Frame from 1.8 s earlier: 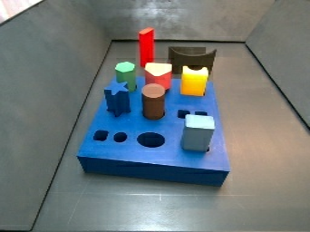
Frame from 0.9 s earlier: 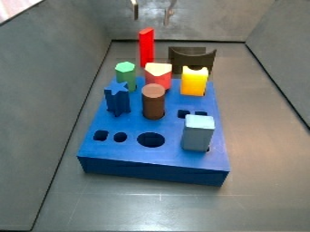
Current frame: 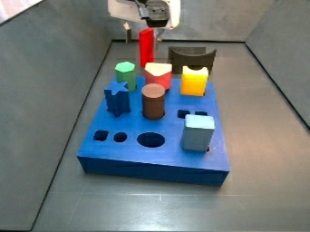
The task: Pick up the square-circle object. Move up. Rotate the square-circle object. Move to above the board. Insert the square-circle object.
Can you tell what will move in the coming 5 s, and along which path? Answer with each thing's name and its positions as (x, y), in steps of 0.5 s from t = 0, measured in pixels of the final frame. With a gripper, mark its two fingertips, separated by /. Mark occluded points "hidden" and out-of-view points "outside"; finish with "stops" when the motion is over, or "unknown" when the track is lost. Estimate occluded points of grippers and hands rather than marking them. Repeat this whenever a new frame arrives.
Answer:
red square-circle object: (147, 47) (140, 46) (139, 45) (139, 45) (138, 37) (138, 24) (137, 7) (136, 0) (135, 0) (135, 5) (134, 13)
gripper: (155, 50)/(131, 44) (146, 48)/(135, 46) (145, 48)/(134, 45) (144, 48)/(133, 45) (143, 40)/(132, 38) (144, 26)/(132, 24) (143, 5)/(130, 3) outside outside outside outside

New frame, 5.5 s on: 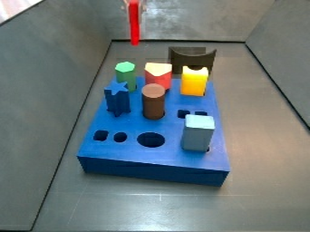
red square-circle object: (134, 22) (135, 39) (136, 50) stops
gripper: (143, 23)/(129, 23) (144, 42)/(130, 42) (152, 53)/(124, 52) (152, 35)/(122, 35) (151, 24)/(120, 23) (150, 26)/(123, 21) (146, 28)/(126, 20) (141, 29)/(131, 19) (136, 29)/(135, 19) (134, 39)/(136, 28) (135, 57)/(137, 45)

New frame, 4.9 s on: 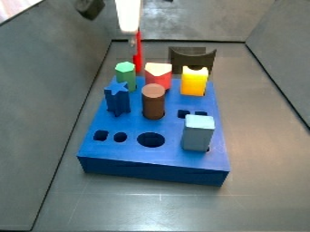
red square-circle object: (137, 51) (140, 44) (146, 24) (151, 9) (153, 0) hidden hidden hidden hidden hidden hidden
gripper: (135, 54)/(137, 42) (140, 49)/(141, 44) (145, 29)/(146, 24) (149, 5)/(151, 2) outside outside outside outside outside outside outside

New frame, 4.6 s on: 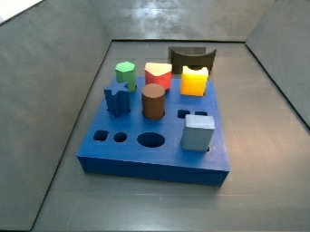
red square-circle object: hidden (138, 1) (131, 20) (119, 50) (106, 66) (95, 78) (94, 78) (98, 83) (102, 87) (106, 91) (106, 95)
gripper: outside outside (152, 26)/(118, 29) (139, 57)/(109, 61) (119, 80)/(92, 84) (114, 84)/(87, 88) (112, 83)/(84, 86) (118, 88)/(91, 90) (117, 92)/(91, 93) (126, 97)/(100, 97) (123, 101)/(98, 101)

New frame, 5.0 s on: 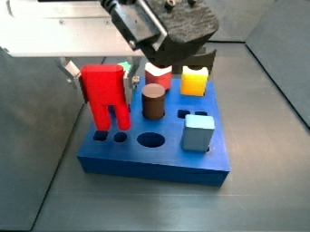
red square-circle object: (106, 95) (104, 102) (103, 104) (102, 106) stops
gripper: (123, 101)/(98, 101) (121, 106)/(95, 106) (120, 109)/(94, 109) (118, 111)/(93, 110) (117, 113)/(92, 112) (118, 113)/(93, 112) (119, 113)/(94, 112) (118, 114)/(93, 112) (118, 113)/(93, 112) (118, 113)/(93, 112) (116, 114)/(91, 113)

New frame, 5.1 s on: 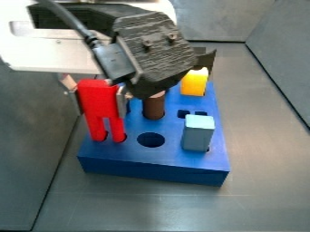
red square-circle object: (101, 108) (102, 110) (103, 112) (113, 109) (106, 115) (119, 109) (114, 112) (110, 116) (107, 117) (103, 121) (100, 125)
blue board with holes: (154, 131) (154, 130) (153, 129) (160, 124) (155, 125) (163, 116) (159, 118) (156, 120) (153, 121) (150, 123) (147, 125)
light blue rectangular block: (198, 133) (198, 132) (198, 131) (203, 125) (198, 127) (204, 117) (201, 118) (198, 120) (196, 121) (193, 123) (190, 126)
yellow arch block: (194, 81) (194, 81) (194, 80) (198, 77) (194, 78) (198, 72) (195, 73) (192, 74) (191, 75) (188, 76) (186, 77)
brown cylinder: (154, 101) (153, 101) (153, 100) (158, 96) (154, 97) (161, 90) hidden hidden hidden hidden hidden
gripper: (118, 114)/(93, 113) (122, 117)/(98, 115) (119, 118)/(96, 116) (127, 115)/(105, 115) (121, 120)/(98, 120) (132, 114)/(111, 114) (126, 119)/(104, 119) (124, 120)/(102, 120) (121, 123)/(100, 123) (115, 129)/(93, 128) (112, 130)/(91, 129)

